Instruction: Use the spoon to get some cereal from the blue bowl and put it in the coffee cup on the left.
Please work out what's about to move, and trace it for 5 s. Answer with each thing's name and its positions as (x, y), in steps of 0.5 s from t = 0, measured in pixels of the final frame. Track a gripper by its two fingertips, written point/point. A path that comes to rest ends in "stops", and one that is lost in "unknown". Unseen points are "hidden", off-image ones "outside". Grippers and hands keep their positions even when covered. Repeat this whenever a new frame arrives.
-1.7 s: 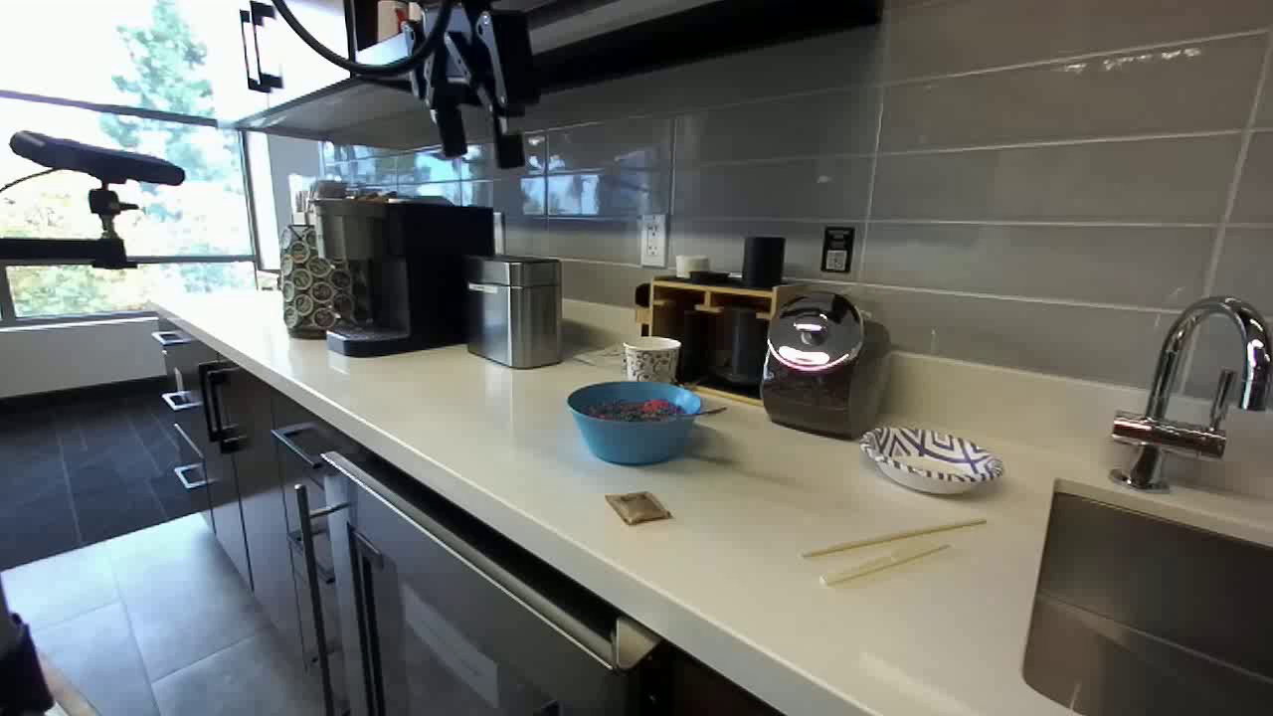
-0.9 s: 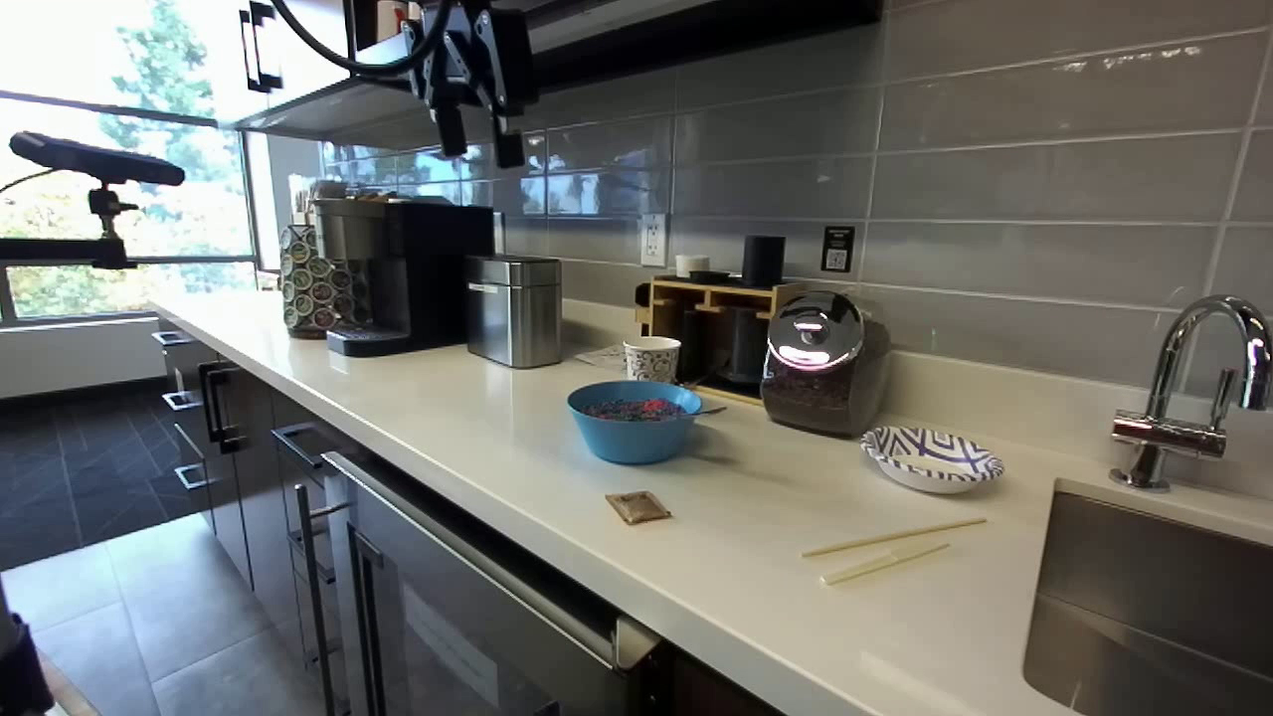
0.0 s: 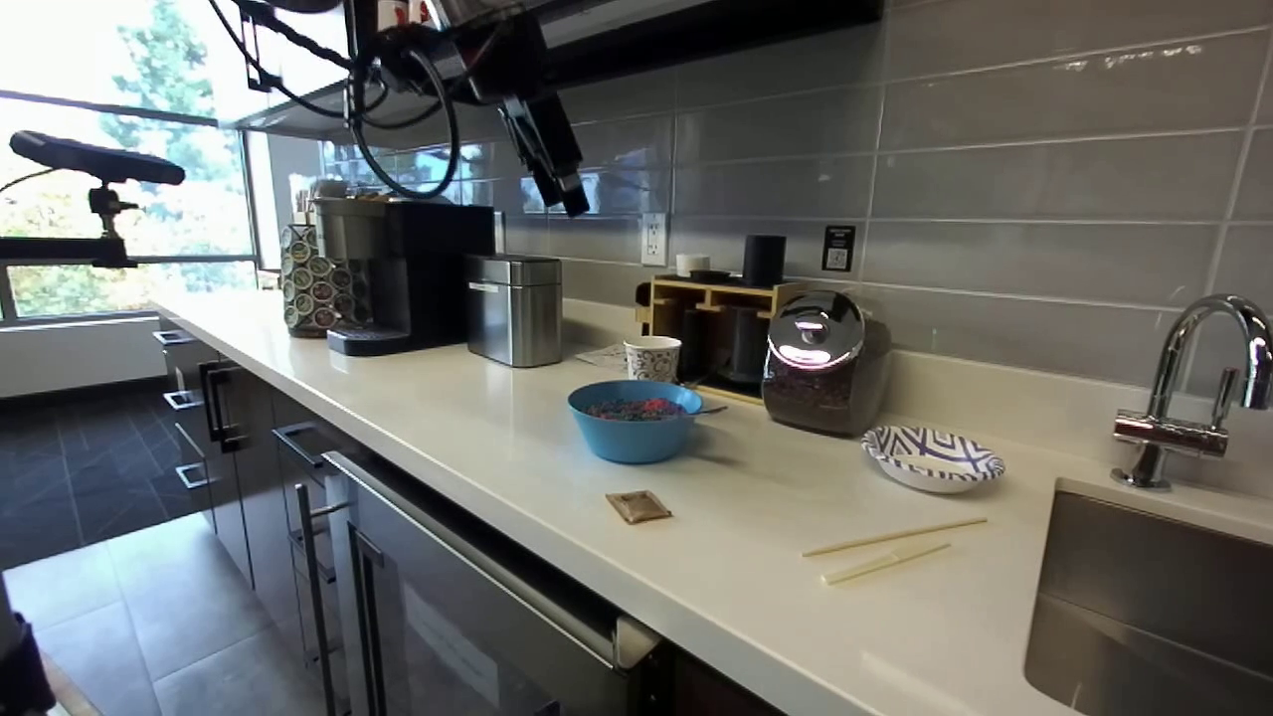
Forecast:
gripper: (582, 215)/(558, 206) (613, 307)/(614, 292) (618, 331)/(623, 313) (590, 378)/(619, 359) (602, 382)/(637, 359) (619, 382)/(651, 359) (607, 378)/(645, 356) (601, 367)/(646, 346) (605, 393)/(649, 371) stops

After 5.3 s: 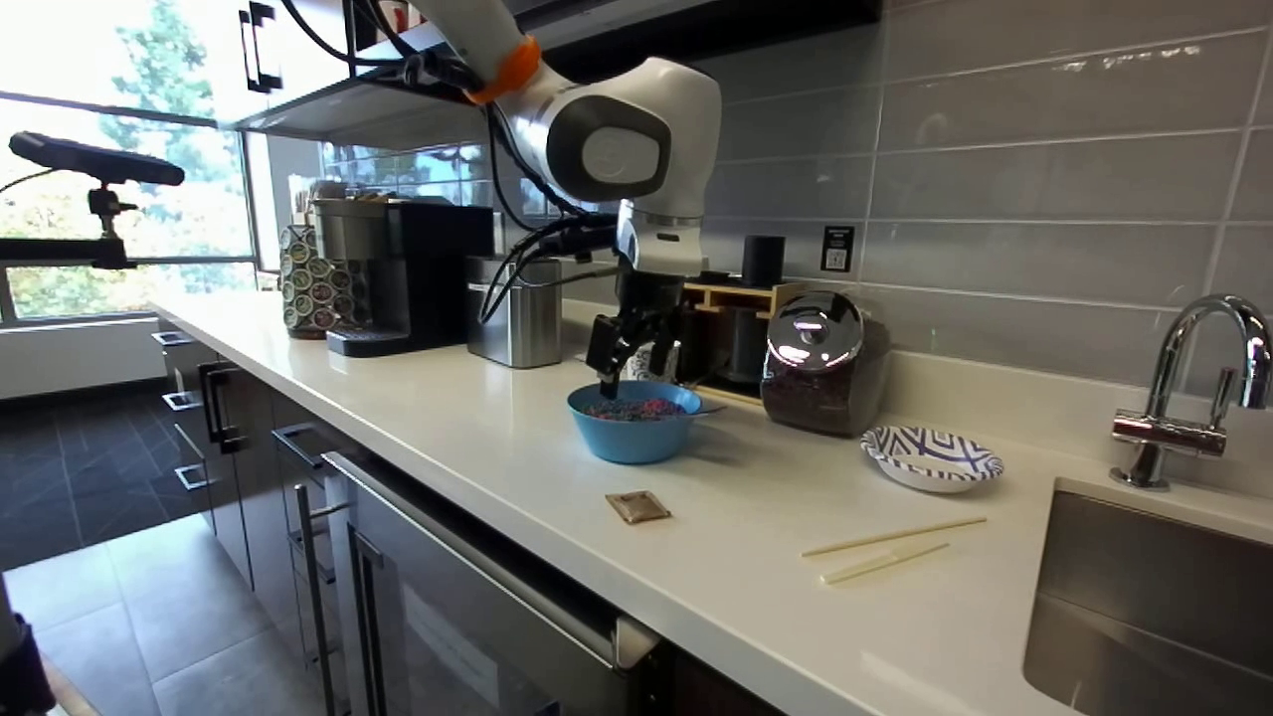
metal spoon: (664, 416) (664, 416) (664, 416) (664, 416) (664, 415) (663, 414) (662, 414) (663, 413) (672, 410) (698, 395) (714, 384)
gripper: (611, 396)/(654, 374) (631, 410)/(669, 387) (644, 417)/(664, 405) (644, 421)/(665, 409) (646, 429)/(660, 420) (648, 428)/(657, 423) (650, 424)/(654, 422) (651, 424)/(654, 422) (660, 420)/(662, 418) (692, 399)/(695, 397) (704, 402)/(707, 400)

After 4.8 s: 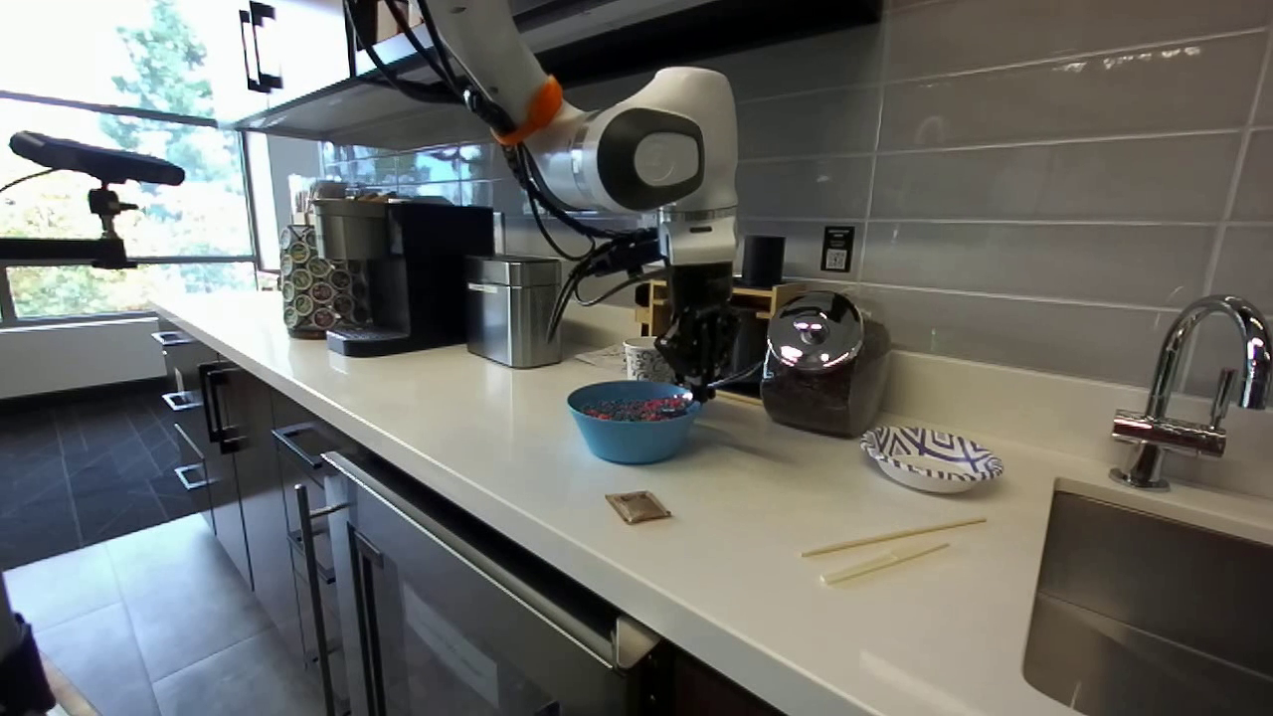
metal spoon: (714, 386) (713, 382) (712, 378) (697, 382) (688, 388) (678, 399) (670, 408) (670, 412) (670, 409) (671, 401) (672, 381)
spoonful of colorful cereal: (644, 412) (644, 412) (644, 412) (644, 412) (644, 412) (644, 412) (644, 412) (644, 412) (643, 412) (642, 405) (643, 385)
gripper: (703, 398)/(706, 396) (704, 398)/(707, 397) (706, 394)/(709, 392) (696, 395)/(699, 393) (688, 400)/(691, 399) (673, 412)/(677, 410) (666, 420)/(669, 418) (670, 425)/(674, 424) (673, 422)/(676, 421) (670, 407)/(674, 406) (670, 391)/(674, 390)

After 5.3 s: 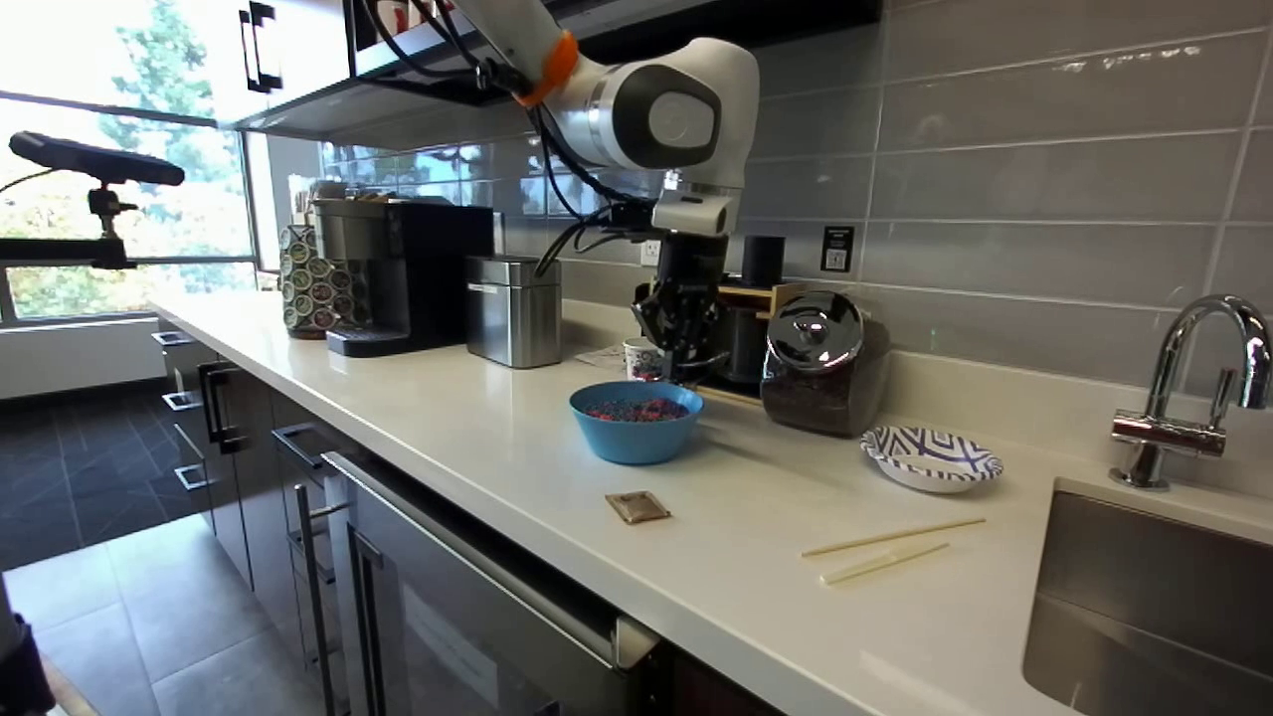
metal spoon: (672, 368) (668, 333) (668, 316) (675, 318) (682, 320) (684, 319) (684, 317) (684, 314) (686, 309) (689, 303) (689, 298)
spoonful of colorful cereal: (644, 372) (643, 337) (644, 318) (652, 322) (659, 326) (663, 329) (664, 331) (664, 332) hidden hidden hidden
gripper: (673, 377)/(677, 376) (670, 339)/(674, 339) (673, 320)/(677, 320) (676, 325)/(679, 324) (682, 330)/(685, 330) (690, 331)/(694, 330) (688, 333)/(691, 332) (689, 325)/(693, 324) (686, 320)/(689, 318) stops

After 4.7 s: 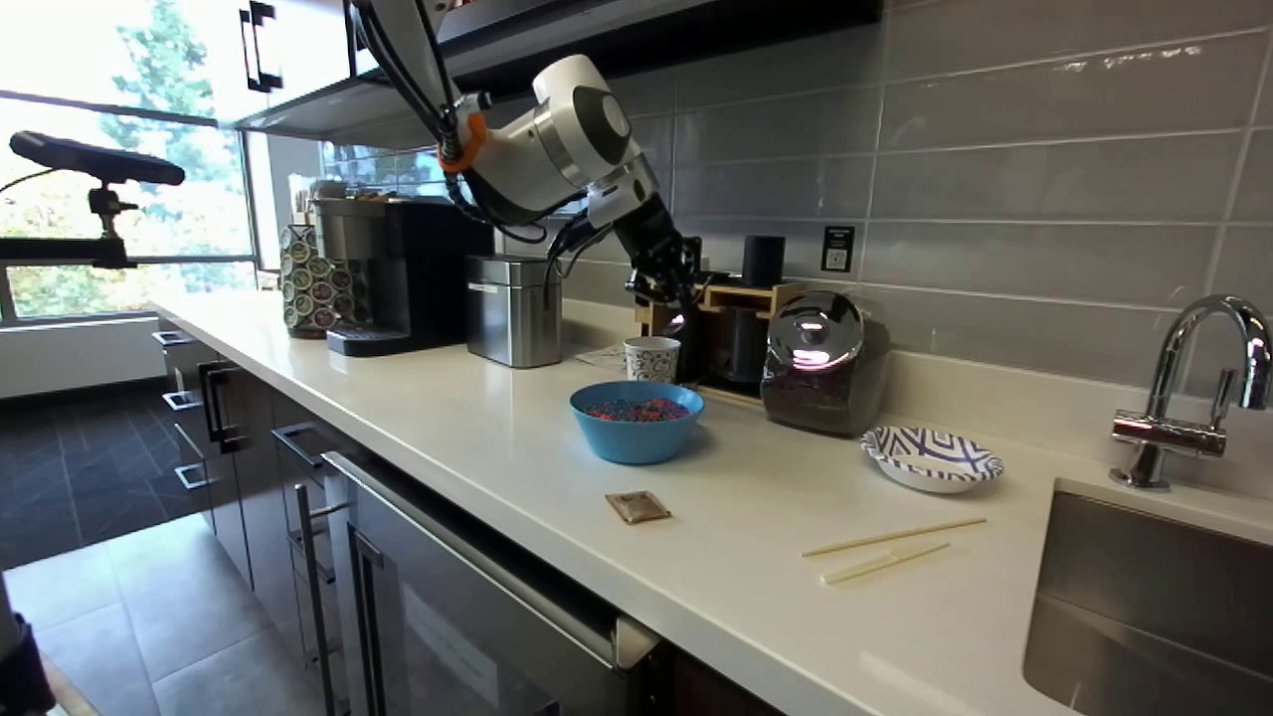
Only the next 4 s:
metal spoon: (690, 300) (689, 296) (684, 294) (675, 316) (667, 359) (663, 387) (663, 396) (664, 403) (664, 408)
gripper: (691, 314)/(694, 312) (689, 314)/(692, 312) (683, 299)/(686, 296) (686, 316)/(690, 314) (672, 358)/(675, 357) (667, 392)/(671, 390) (663, 403)/(666, 401) (663, 408)/(666, 407) (651, 407)/(683, 394)

